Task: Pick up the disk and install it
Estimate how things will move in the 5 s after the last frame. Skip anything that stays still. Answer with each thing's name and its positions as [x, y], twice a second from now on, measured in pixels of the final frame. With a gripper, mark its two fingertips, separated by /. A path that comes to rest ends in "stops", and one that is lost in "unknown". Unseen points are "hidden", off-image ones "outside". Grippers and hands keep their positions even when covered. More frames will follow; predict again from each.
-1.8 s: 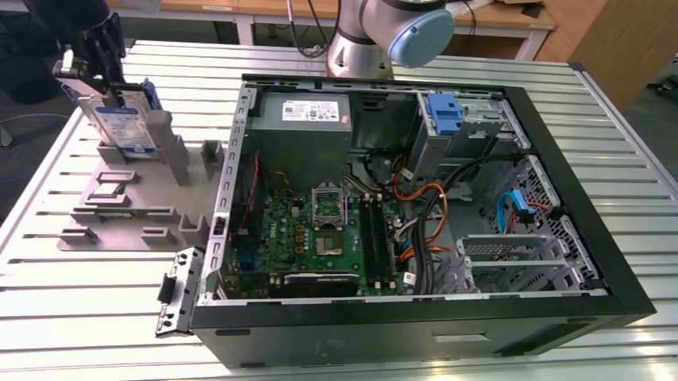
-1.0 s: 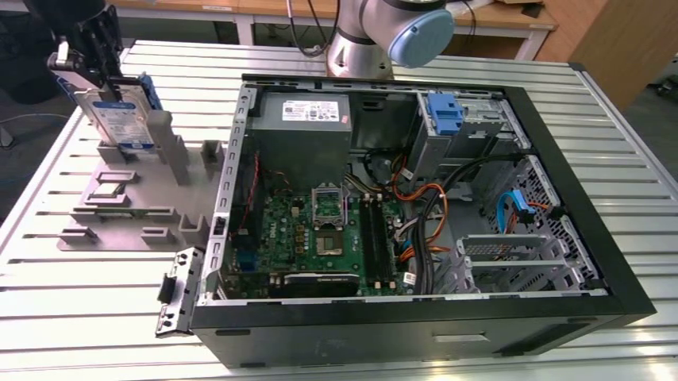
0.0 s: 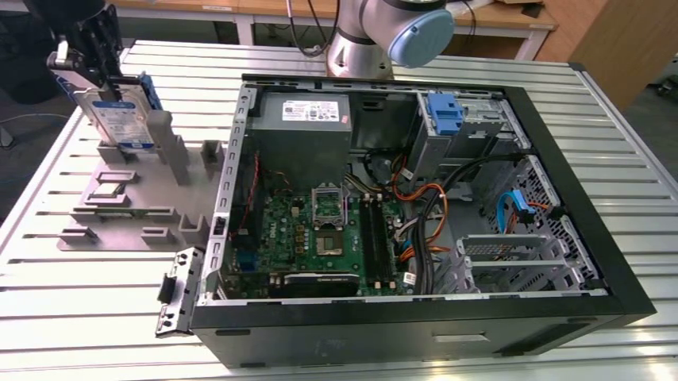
hard disk in blue caddy: [123, 117] [121, 116] [120, 113] [119, 111] [119, 111] [118, 110] [117, 107] [116, 105] stops
black robot gripper: [109, 99]/[112, 92] [107, 96]/[111, 89] [106, 92]/[109, 85] [105, 90]/[108, 83] [105, 90]/[108, 83] [104, 89]/[108, 82] [102, 86]/[106, 79] [101, 83]/[104, 76] [100, 81]/[103, 74] stops

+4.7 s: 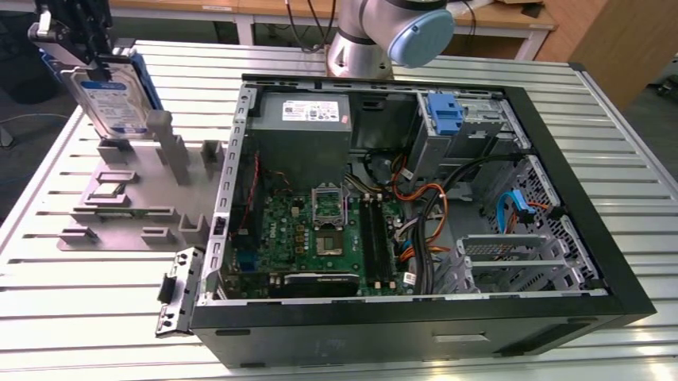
hard disk in blue caddy: [114, 101] [114, 100] [113, 99] [112, 99] [111, 96] [109, 92] [107, 89] [107, 86] stops
black robot gripper: [99, 78]/[102, 71] [98, 78]/[101, 70] [97, 77]/[100, 70] [97, 76]/[100, 69] [95, 73]/[98, 65] [93, 69]/[96, 61] [90, 64]/[94, 57] [89, 62]/[92, 54] [88, 60]/[91, 52] stops

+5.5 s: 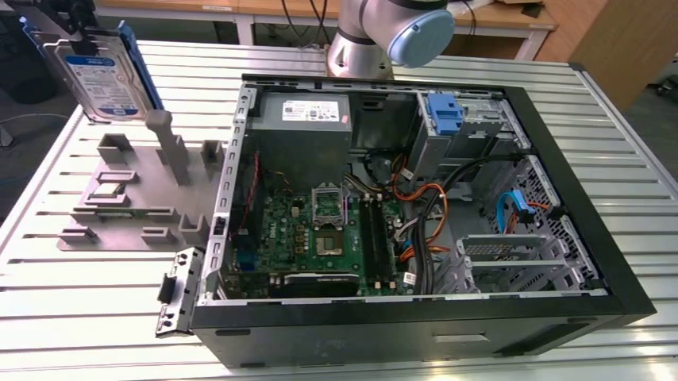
hard disk in blue caddy: [103, 78] [102, 75] [100, 72] [98, 68] [96, 66] [95, 63] [95, 62] [94, 60] [93, 58] stops
black robot gripper: [85, 53]/[88, 45] [83, 49]/[86, 42] [81, 46]/[84, 38] [79, 42]/[82, 35] [77, 39]/[80, 31] [75, 36]/[78, 28] [74, 34]/[77, 26] [73, 32]/[76, 24] [72, 30]/[75, 22] stops

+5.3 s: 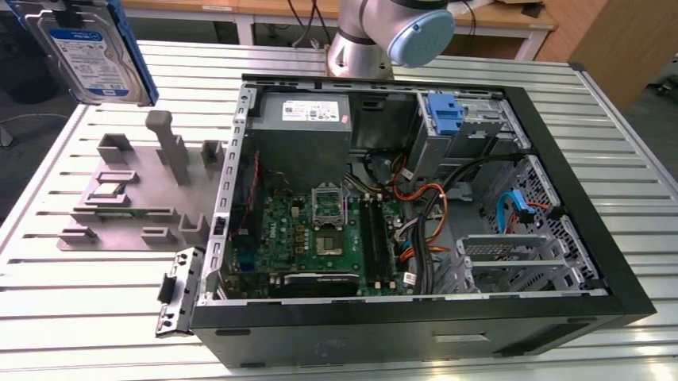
hard disk in blue caddy: [91, 55] [91, 55] [91, 54] [90, 53] [89, 52] [88, 50] [87, 48] [86, 46] [85, 44] stops
black robot gripper: [70, 26]/[73, 19] [70, 26]/[73, 19] [69, 26]/[73, 18] [68, 24]/[71, 17] [67, 22]/[70, 15] [66, 19]/[69, 13] [65, 17]/[68, 11] [63, 15]/[67, 9] [62, 13]/[66, 6] [60, 11]/[65, 4] outside

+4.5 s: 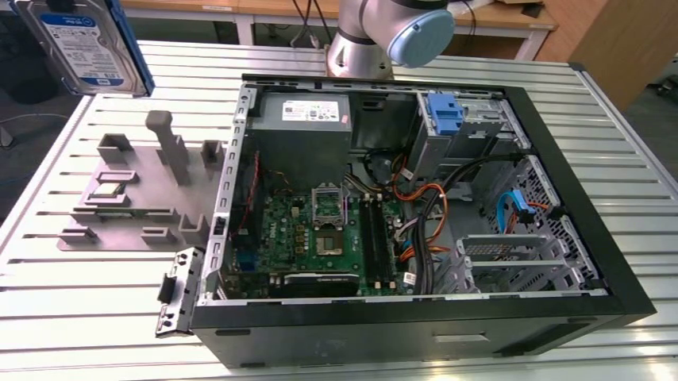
hard disk in blue caddy: [84, 42] [82, 40] [81, 37] [80, 34] [79, 32] [77, 29] [73, 19] [69, 12] [66, 9] [63, 6] [60, 3]

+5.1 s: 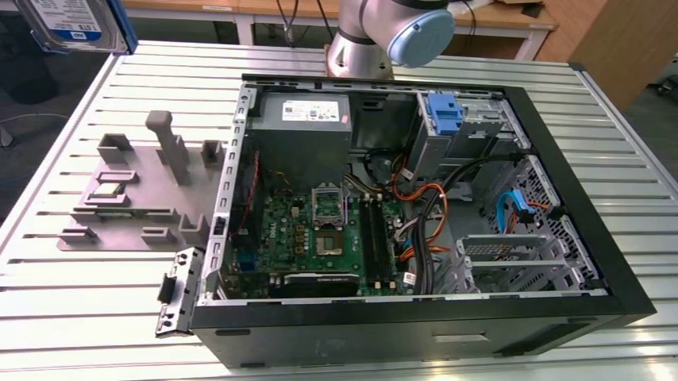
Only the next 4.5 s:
hard disk in blue caddy: [59, 2] [63, 2] [67, 2] [70, 2] [71, 2] [73, 2] stops

